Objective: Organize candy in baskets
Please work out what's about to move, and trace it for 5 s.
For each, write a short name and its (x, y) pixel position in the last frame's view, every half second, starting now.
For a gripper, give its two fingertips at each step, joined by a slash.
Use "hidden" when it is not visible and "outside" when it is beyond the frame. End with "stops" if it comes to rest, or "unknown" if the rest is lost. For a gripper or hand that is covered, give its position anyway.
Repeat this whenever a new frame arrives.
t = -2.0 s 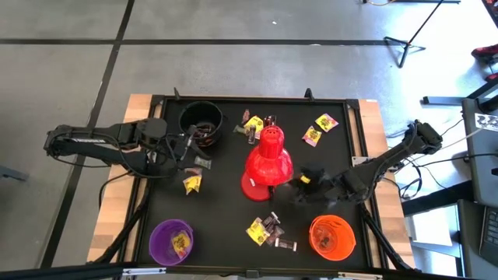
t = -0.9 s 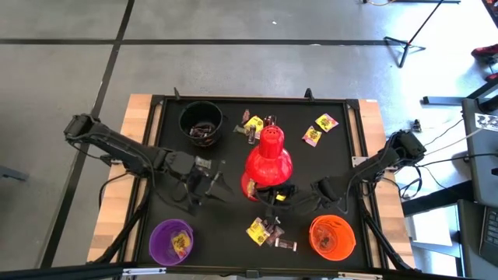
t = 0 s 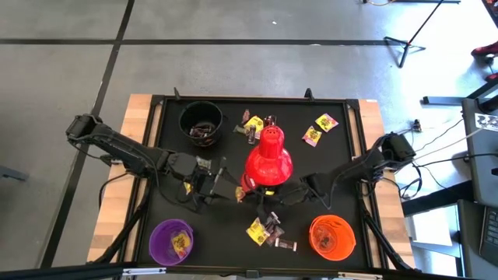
yellow and pink candy packet: (240, 194) (239, 194) (238, 195) (234, 195) (208, 191) (195, 200) (187, 214) (185, 221) (190, 217) (190, 213) (187, 209)
left gripper: (232, 200)/(240, 185) (234, 197)/(240, 188) (237, 195)/(240, 191) (234, 194)/(236, 191) (206, 190)/(208, 188) (193, 199)/(195, 197) (185, 212)/(187, 210) (183, 219)/(185, 217) (187, 216)/(189, 213) (187, 213)/(189, 210) (185, 210)/(187, 207)
right gripper: (242, 195)/(242, 192) (241, 196)/(241, 192) (241, 196)/(241, 193) (238, 200)/(238, 190) (242, 198)/(241, 187) (243, 192)/(242, 180) (242, 185)/(241, 173) (241, 182)/(241, 169) (242, 184)/(242, 172) (245, 189)/(242, 177) (247, 192)/(244, 181)

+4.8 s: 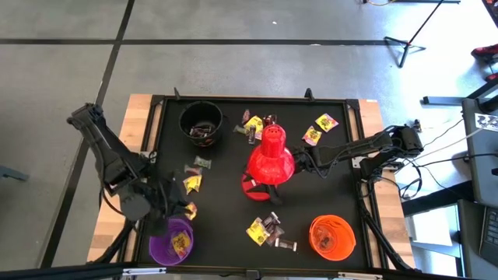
yellow and pink candy packet: (190, 210) (183, 209) (179, 218) (176, 229) (178, 235) (181, 229) (181, 227) (182, 223) hidden hidden hidden
purple basket: (171, 242) (171, 242) (171, 242) (171, 242) (173, 236) (170, 234) (170, 234) (170, 233) (174, 226) (177, 220) (177, 219)
left gripper: (188, 211)/(189, 208) (182, 209)/(184, 207) (177, 219)/(179, 216) (173, 230)/(176, 228) (174, 235)/(177, 233) (176, 232)/(179, 229) (176, 230)/(179, 227) (176, 227)/(181, 223) (178, 221)/(183, 217) (179, 217)/(186, 212) (175, 217)/(188, 209)

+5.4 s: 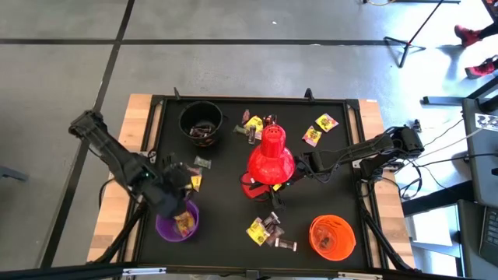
yellow candy packet: (192, 184) (192, 184) (192, 184) (192, 184) (192, 184) (197, 182) (202, 203) (174, 218) (182, 215) stops
left gripper: (174, 207)/(189, 198) (181, 200)/(191, 189) (187, 193)/(193, 180) (191, 188)/(194, 176) (191, 185)/(193, 182) (195, 183)/(197, 180) (198, 204)/(200, 201) (168, 220)/(173, 216) (166, 220)/(179, 210) (165, 201)/(177, 192) (184, 184)/(190, 172)

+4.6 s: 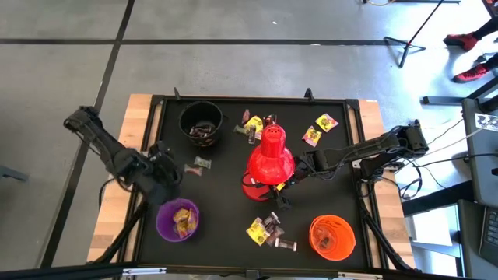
red candy in clear wrapper: (193, 170) (193, 170) (193, 170) hidden hidden (219, 172) (236, 174) (244, 177) (246, 177) (247, 178) (262, 196)
left gripper: (165, 198)/(177, 189) (189, 180)/(194, 168) (192, 176)/(195, 164) (192, 174)/(194, 166) (197, 171)/(198, 168) (217, 173)/(218, 170) (234, 176)/(234, 173) (240, 179)/(240, 176) (243, 180)/(243, 177) (243, 183)/(243, 176) (236, 186)/(236, 176)
right gripper: (255, 187)/(243, 184) (255, 187)/(243, 184) (255, 187)/(243, 184) (255, 187)/(243, 184) (255, 188)/(243, 183) (254, 189)/(243, 180) (248, 181)/(248, 169) (240, 182)/(240, 170) (240, 183)/(240, 172) (243, 181)/(244, 178) (262, 196)/(262, 193)

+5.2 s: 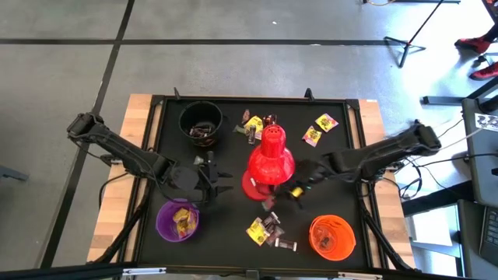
red candy in clear wrapper: (268, 203) (307, 231) (324, 242) stops
left gripper: (233, 187)/(233, 176) (234, 187)/(233, 176) (230, 184)/(229, 172) (222, 180)/(222, 167) (212, 173)/(213, 158) (204, 165)/(206, 151) (203, 166)/(205, 153) (202, 168)/(205, 156) (202, 166)/(205, 159) (204, 166)/(205, 163) (214, 168)/(215, 165)
right gripper: (270, 201)/(269, 198) (309, 229)/(307, 227) (326, 242)/(322, 238) (329, 244)/(320, 237) (324, 237)/(314, 226) (306, 221)/(298, 208) (294, 218)/(287, 204) (293, 219)/(286, 205) stops

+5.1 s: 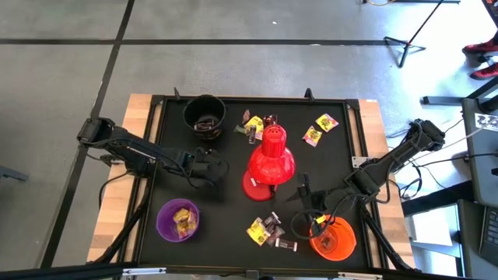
green candy in clear wrapper: hidden hidden hidden hidden hidden hidden (243, 181) (247, 189) (250, 195) (250, 197) (253, 201)
left gripper: (216, 169)/(217, 166) (225, 170)/(226, 167) (233, 171)/(234, 168) (237, 172)/(238, 169) (237, 173)/(238, 170) (233, 175)/(234, 171) (239, 182)/(238, 179) (245, 191)/(244, 188) (248, 196)/(247, 193) stops
right gripper: (289, 217)/(283, 202) (289, 217)/(283, 202) (289, 217)/(283, 202) (289, 217)/(282, 202) (289, 217)/(282, 202) (289, 217)/(282, 202) (286, 211)/(282, 195) (269, 208)/(266, 191) (254, 205)/(253, 190) (250, 201)/(250, 195) (254, 202)/(253, 199)

